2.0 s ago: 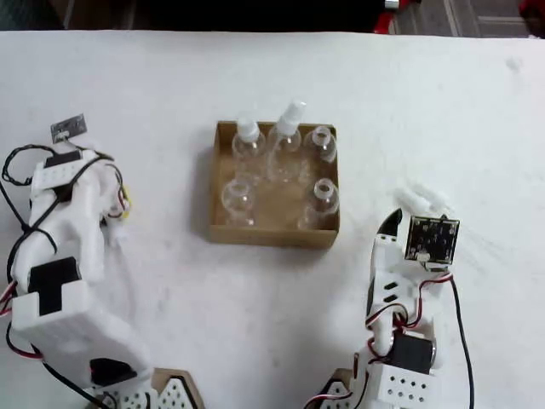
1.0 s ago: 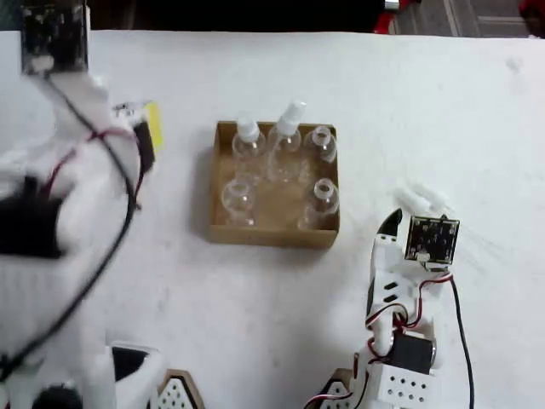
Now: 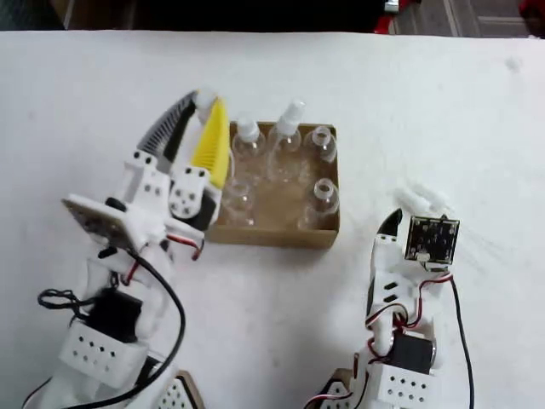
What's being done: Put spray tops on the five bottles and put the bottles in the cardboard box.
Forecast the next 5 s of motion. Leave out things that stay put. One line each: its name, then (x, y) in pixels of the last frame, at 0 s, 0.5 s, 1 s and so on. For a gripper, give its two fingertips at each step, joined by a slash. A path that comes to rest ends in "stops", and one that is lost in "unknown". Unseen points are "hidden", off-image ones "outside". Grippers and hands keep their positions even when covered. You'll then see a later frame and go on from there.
white spray top: (206, 106) (215, 106) (222, 106) (222, 112) (221, 120) (223, 141) (226, 162) (230, 169) (236, 172) (243, 175) (243, 176)
left gripper: (196, 91)/(219, 97) (204, 92)/(228, 99) (212, 92)/(235, 98) (213, 98)/(236, 105) (212, 108)/(234, 114) (214, 130)/(235, 137) (217, 151)/(236, 158) (214, 147)/(238, 153) (209, 131)/(240, 135) (203, 114)/(242, 117) (225, 123)/(260, 125)

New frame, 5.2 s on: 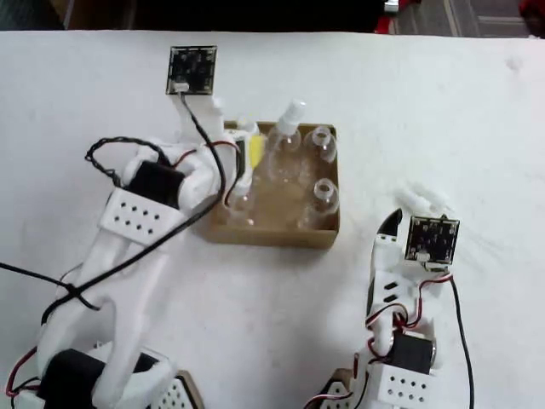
left gripper: (228, 133)/(261, 136) (223, 147)/(252, 147) (185, 124)/(208, 122) (152, 112)/(169, 109) (138, 144)/(151, 142) (125, 175)/(134, 175) (140, 185)/(147, 186) (179, 196)/(186, 197) (189, 196)/(197, 198) stops
right gripper: (400, 209)/(444, 215) (400, 209)/(444, 215) (400, 209)/(444, 215) (401, 209)/(445, 215) (407, 207)/(452, 215) (413, 206)/(459, 215) (415, 206)/(459, 214) (419, 196)/(466, 205) (427, 197)/(476, 202) (423, 196)/(470, 195) (419, 195)/(461, 189)

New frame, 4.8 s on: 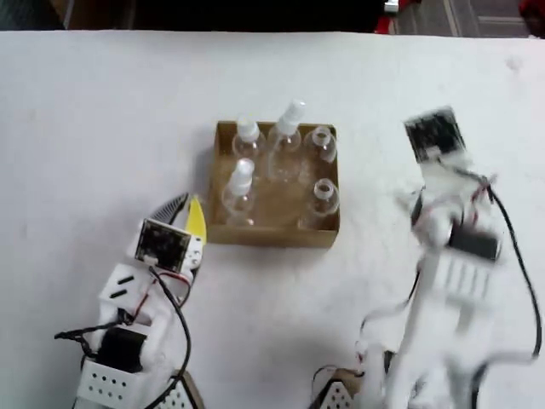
white spray top: hidden hidden hidden hidden hidden hidden hidden (353, 40) (349, 26) (329, 56) (343, 52)
right gripper: (419, 194)/(464, 189) (420, 197)/(455, 190) (420, 200)/(446, 190) (427, 191)/(446, 180) (451, 132)/(471, 125) (451, 78)/(473, 75) (399, 89)/(423, 87) (340, 30)/(365, 26) (338, 12)/(363, 8) (317, 40)/(340, 35) (332, 36)/(356, 32)

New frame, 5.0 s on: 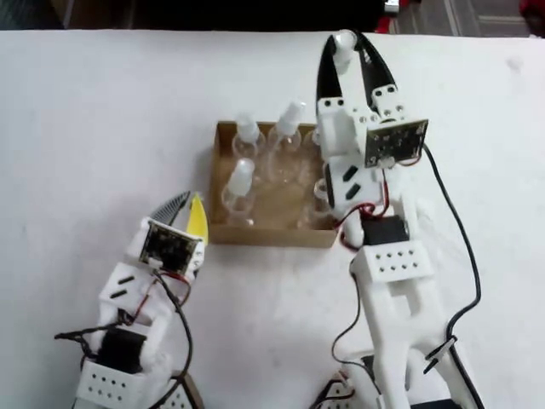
white spray top: (343, 52) (340, 70) (323, 95) (324, 111) (324, 120) (323, 125) (326, 129) (330, 133) stops
right gripper: (332, 36)/(356, 32) (329, 54)/(350, 49) (312, 80)/(330, 75) (313, 96)/(332, 91) (313, 105)/(331, 100) (312, 111)/(330, 107) (313, 115)/(341, 109) (316, 111)/(355, 104) (377, 126)/(417, 124) (434, 150)/(475, 152) (417, 189)/(456, 177)

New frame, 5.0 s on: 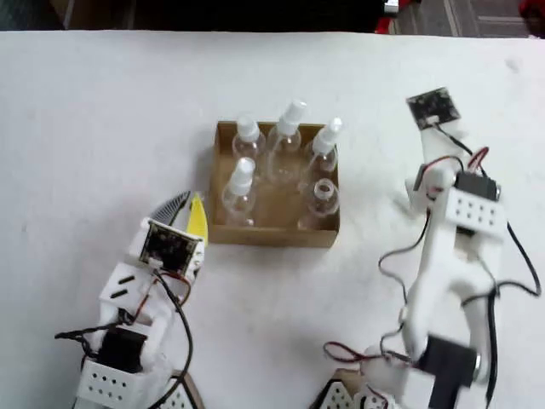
white spray top: (409, 204) (409, 204) hidden hidden hidden hidden hidden (376, 100) (351, 81) (338, 80) (330, 83)
right gripper: (417, 189)/(456, 177) (407, 208)/(440, 191) (403, 211)/(423, 195) (410, 200)/(428, 187) (420, 187)/(439, 175) (422, 175)/(442, 164) (387, 164)/(410, 152) (361, 95)/(388, 92) (334, 69)/(363, 66) (322, 67)/(350, 64) (313, 69)/(341, 65)

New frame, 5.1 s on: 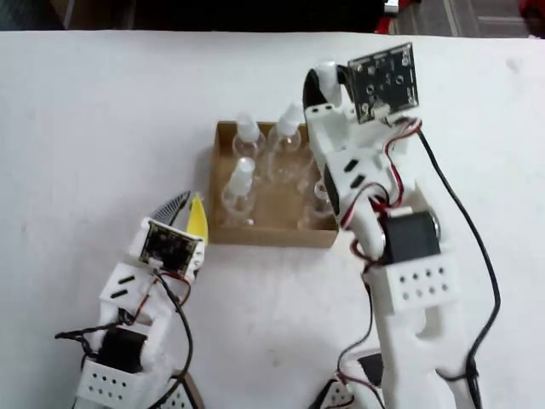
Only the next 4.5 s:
white spray top: (329, 84) (322, 90) (316, 103) (315, 133) (320, 158) (321, 165) (322, 173) (323, 178) stops
right gripper: (312, 70)/(339, 66) (306, 78)/(332, 74) (300, 94)/(325, 89) (300, 123)/(323, 118) (306, 146)/(328, 142) (308, 153)/(330, 150) (310, 161)/(332, 158) (311, 166)/(334, 163) stops

